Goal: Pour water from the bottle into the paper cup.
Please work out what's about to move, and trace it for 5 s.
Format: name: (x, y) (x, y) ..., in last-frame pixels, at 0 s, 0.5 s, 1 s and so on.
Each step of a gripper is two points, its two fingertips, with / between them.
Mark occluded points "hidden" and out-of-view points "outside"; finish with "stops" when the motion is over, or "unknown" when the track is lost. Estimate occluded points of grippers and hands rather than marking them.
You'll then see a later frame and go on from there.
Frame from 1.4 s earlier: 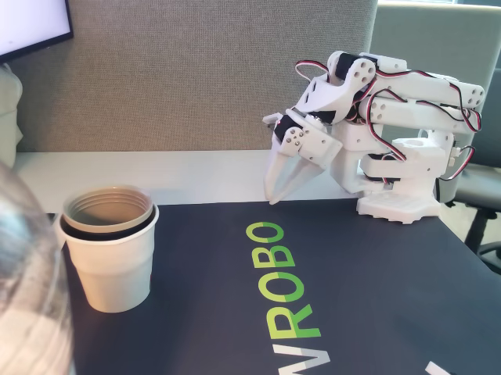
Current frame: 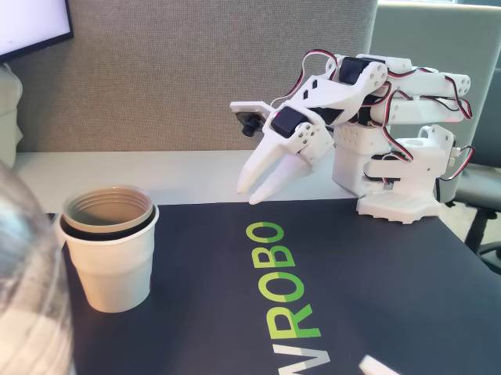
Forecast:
stacked white paper cup: (110, 248) (110, 248) (110, 248) (110, 248) (110, 249) (108, 251) (118, 237) (148, 200) (176, 181) (202, 188) (227, 195)
clear plastic water bottle: (16, 289) (16, 289) (16, 289) (16, 289) (18, 262) (24, 196) (33, 141) (47, 102) (57, 81) (62, 90) (67, 98)
right gripper: (240, 191)/(252, 203) (226, 210)/(231, 213) (213, 229)/(209, 223) (222, 240)/(184, 211) (213, 253)/(150, 206) (158, 275)/(107, 231) (137, 272)/(91, 234) (165, 231)/(116, 201) (194, 209)/(140, 185) (224, 217)/(163, 194) (254, 225)/(186, 203)
left gripper: outside outside (150, 322)/(157, 320) (101, 348)/(97, 321) (41, 314)/(30, 290) (15, 162)/(11, 211) (5, 56)/(8, 161) (19, 21)/(29, 152) (32, 8)/(47, 149) (44, 28)/(61, 155) (56, 48)/(76, 160)

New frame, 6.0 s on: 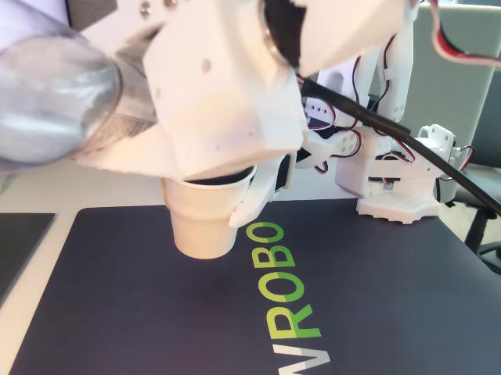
stacked white paper cup: (208, 195) (205, 194) (203, 193) (201, 194) hidden hidden hidden hidden (124, 234) stops
clear plastic water bottle: (64, 96) (64, 97) (61, 100) (53, 109) (61, 128) (75, 150) (88, 172) (84, 191) (81, 211) stops
right gripper: (231, 225)/(167, 203) (227, 224)/(164, 202) (225, 224)/(162, 201) (223, 225)/(161, 202) (199, 228)/(142, 203) (168, 231)/(118, 204) (138, 234)/(94, 205) (141, 244)/(97, 207) (144, 254)/(101, 209) (166, 238)/(125, 187) (194, 222)/(165, 181)
left gripper: (55, 48)/(74, 160) (55, 49)/(74, 161) (51, 48)/(72, 158) (42, 44)/(68, 151) (36, 89)/(68, 165) (31, 146)/(69, 184) (26, 203)/(70, 203) (55, 281)/(92, 222) (84, 359)/(113, 240) (181, 207)/(197, 176) (250, 80)/(256, 126)

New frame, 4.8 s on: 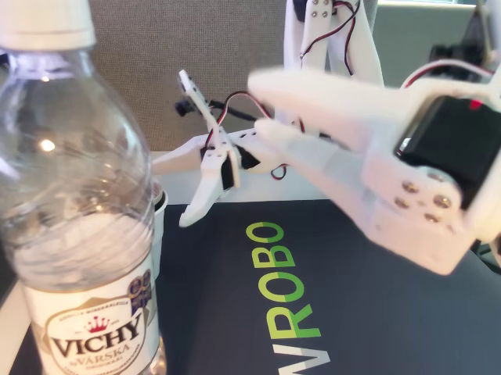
right gripper: (182, 224)/(143, 170) (212, 218)/(197, 196) (239, 212)/(243, 216) (253, 209)/(257, 214) (266, 207)/(270, 212) (272, 205)/(276, 211) stops

